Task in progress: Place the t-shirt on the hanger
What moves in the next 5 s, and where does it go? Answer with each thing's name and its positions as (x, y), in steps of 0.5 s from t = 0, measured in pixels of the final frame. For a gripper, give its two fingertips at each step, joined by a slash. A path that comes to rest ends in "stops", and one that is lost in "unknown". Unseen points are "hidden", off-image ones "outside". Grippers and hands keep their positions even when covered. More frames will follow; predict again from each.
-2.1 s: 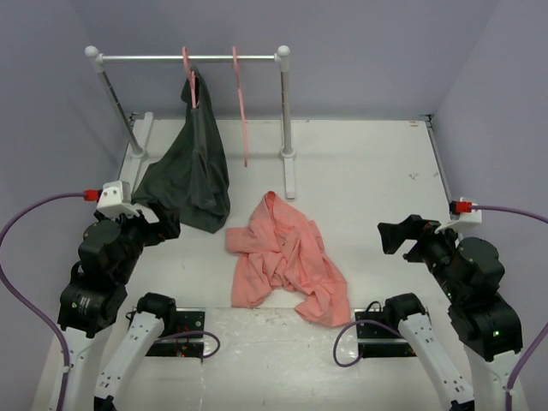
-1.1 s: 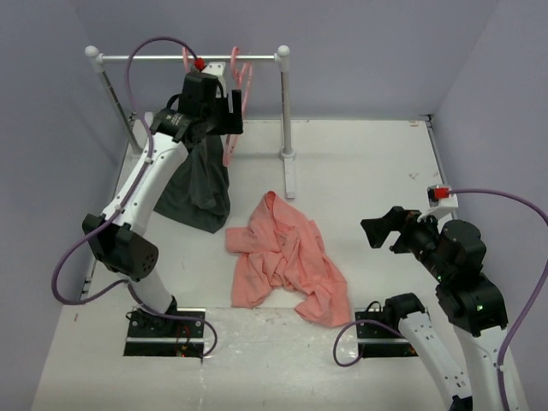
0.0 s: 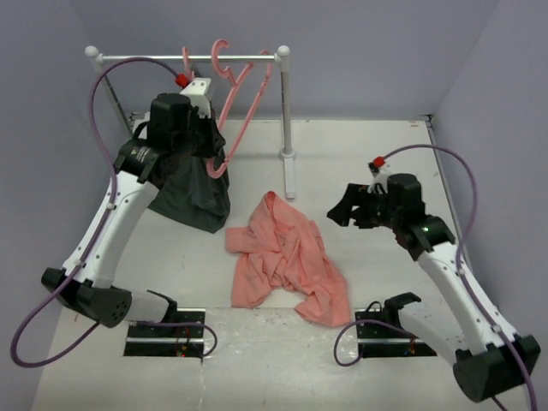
pink t-shirt: (288, 261) (288, 261) (288, 261) (288, 261) (289, 254) (292, 250) (296, 245) (297, 242) stops
pink plastic hanger: (237, 108) (232, 155) (221, 178) (228, 192) (245, 199) (251, 207) (256, 215) (260, 217) (263, 216) (265, 216) (278, 223)
robot's left gripper: (223, 141)/(223, 141) (220, 202)/(220, 202) (204, 220)/(204, 220) (209, 233)/(209, 233) (221, 248)/(222, 248) (231, 257)/(231, 257) (234, 256)/(234, 256) (236, 258)/(236, 258) (238, 258)/(238, 258) (241, 256)/(241, 256) (251, 257)/(251, 257)
robot's right gripper: (328, 214)/(348, 215) (280, 207)/(295, 204) (269, 199)/(283, 196) (280, 202)/(280, 202) (296, 176)/(296, 176) (321, 170)/(322, 170) (328, 165)/(328, 165) (326, 158)/(326, 158) (320, 156)/(320, 156) (324, 159)/(324, 159) (325, 182)/(325, 182)

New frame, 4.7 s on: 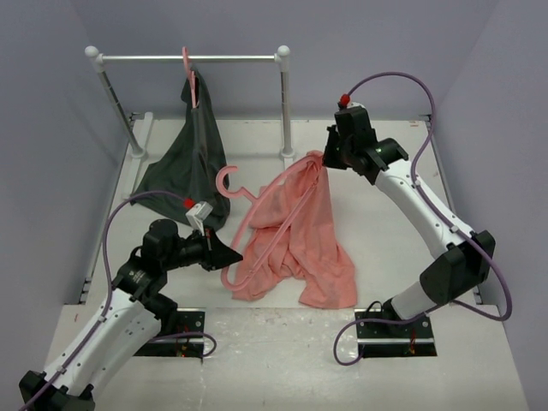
pink t-shirt: (300, 238) (301, 243) (310, 247) (312, 241) (312, 237) (312, 235) (314, 220) (317, 235) stops
pink plastic hanger: (266, 217) (283, 226) (305, 233) (304, 218) (303, 212) (304, 208) (305, 191) (302, 208) (292, 214) (299, 212) (300, 211)
robot's left gripper: (241, 256)/(241, 256) (258, 260)/(258, 260) (279, 273)/(279, 274) (283, 254)/(283, 254) (282, 249)/(282, 249) (283, 248)/(283, 248) (283, 232)/(283, 232) (274, 237)/(274, 237) (255, 242)/(256, 243) (261, 243)/(262, 243) (267, 243)/(267, 243)
robot's right gripper: (324, 159)/(324, 159) (329, 193)/(329, 193) (357, 185)/(357, 185) (337, 182)/(337, 182) (341, 170)/(341, 170) (313, 181)/(313, 181) (309, 190)/(310, 190) (313, 182)/(336, 170) (312, 194)/(330, 163) (309, 203)/(318, 163) (299, 201)/(304, 170)

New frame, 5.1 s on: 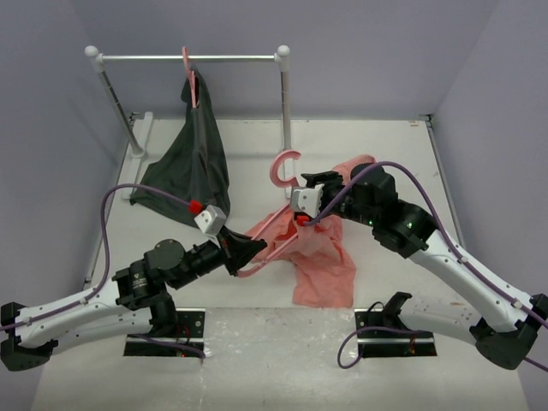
pink t-shirt: (318, 236) (313, 243) (309, 245) (310, 246) (315, 245) (315, 245) (315, 245) (309, 245) (298, 243) (299, 236) (323, 242)
pink plastic hanger: (301, 211) (293, 203) (298, 199) (304, 192) (310, 191) (311, 193) (307, 195) (305, 197) (309, 202) (316, 198) (331, 207)
robot's left gripper: (266, 242)/(266, 242) (241, 215)/(255, 229) (200, 196)/(220, 206) (220, 229)/(240, 230) (254, 227)/(274, 222) (263, 225)/(280, 215) (268, 226)/(284, 215) (274, 226)/(274, 226) (234, 204)/(234, 204) (221, 186)/(221, 186) (228, 189)/(230, 188)
robot's right gripper: (300, 192)/(302, 175) (299, 185)/(300, 175) (305, 182)/(307, 175) (313, 178)/(316, 172) (318, 181)/(322, 174) (318, 184)/(321, 177) (312, 188)/(314, 181) (311, 186)/(314, 180) (323, 200)/(324, 196) (334, 194)/(335, 190) (347, 204)/(349, 199)

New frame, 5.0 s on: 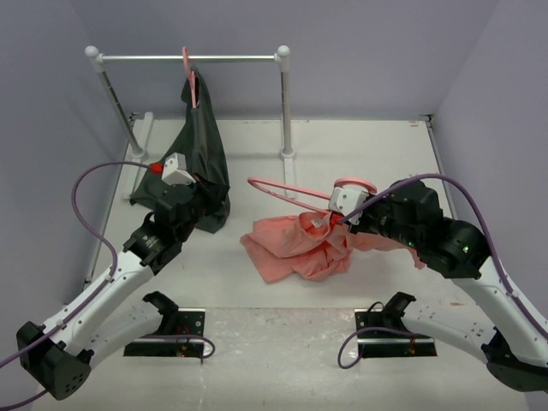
pink t-shirt: (322, 242) (331, 242) (328, 240) (327, 238) (320, 232) (311, 224) (307, 227) (291, 233) (284, 244) (276, 253) (265, 252)
pink plastic hanger: (331, 207) (324, 198) (318, 197) (313, 192) (313, 194) (314, 197) (306, 203) (301, 210) (295, 221) (286, 223) (271, 216)
robot's left gripper: (226, 187)/(227, 186) (276, 231)/(293, 228) (282, 228)/(299, 224) (293, 232)/(302, 231) (260, 200)/(260, 200) (236, 170)/(236, 170) (275, 180)/(275, 180) (264, 185)/(286, 199) (301, 201)/(306, 212) (306, 210)/(306, 210) (272, 190)/(272, 190)
robot's right gripper: (348, 204)/(349, 200) (337, 195)/(339, 191) (333, 191)/(335, 187) (326, 192)/(328, 188) (334, 199)/(336, 195) (339, 206)/(340, 202) (313, 211)/(314, 207) (310, 215)/(310, 211) (307, 230)/(307, 225) (300, 236)/(300, 232) (301, 232)/(310, 194)

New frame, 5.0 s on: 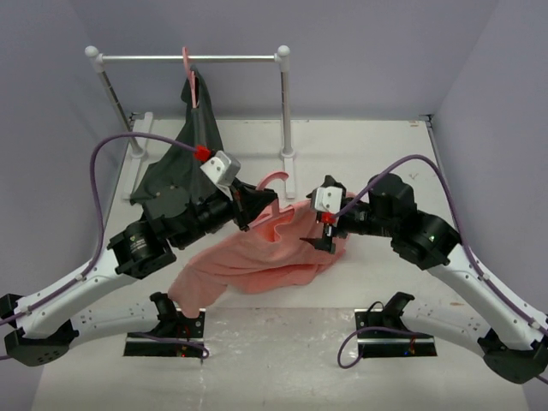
pink t-shirt: (265, 253) (267, 234) (274, 211) (273, 206) (266, 205) (252, 208) (252, 195) (251, 186) (254, 188) (249, 187) (249, 187)
pink plastic hanger: (272, 218) (259, 190) (255, 150) (244, 120) (235, 113) (226, 118) (222, 104) (225, 98) (230, 104) (225, 104) (225, 104)
robot's left gripper: (275, 192)/(275, 192) (247, 169)/(247, 169) (251, 109)/(251, 109) (229, 93)/(229, 93) (225, 75)/(225, 75) (221, 80)/(221, 80) (221, 66)/(221, 66) (220, 61)/(220, 61) (226, 72)/(226, 72) (212, 91)/(236, 86) (175, 118)/(209, 112)
robot's right gripper: (300, 236)/(307, 197) (314, 188)/(345, 170) (258, 267)/(282, 243) (251, 257)/(251, 257) (246, 283)/(278, 265) (296, 263)/(323, 252) (303, 267)/(329, 255) (312, 266)/(336, 255) (312, 268)/(336, 257) (311, 268)/(335, 257) (314, 229)/(346, 228)

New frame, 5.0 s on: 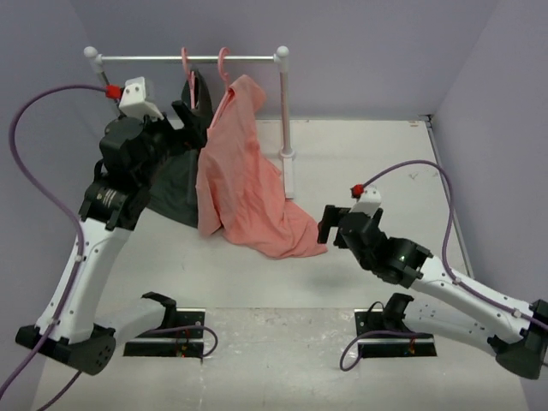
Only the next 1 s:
robot's left gripper: (172, 125)/(206, 119) (133, 210)/(167, 203) (137, 214)/(171, 206)
robot's right gripper: (319, 225)/(351, 225) (349, 206)/(382, 210) (366, 209)/(400, 214)

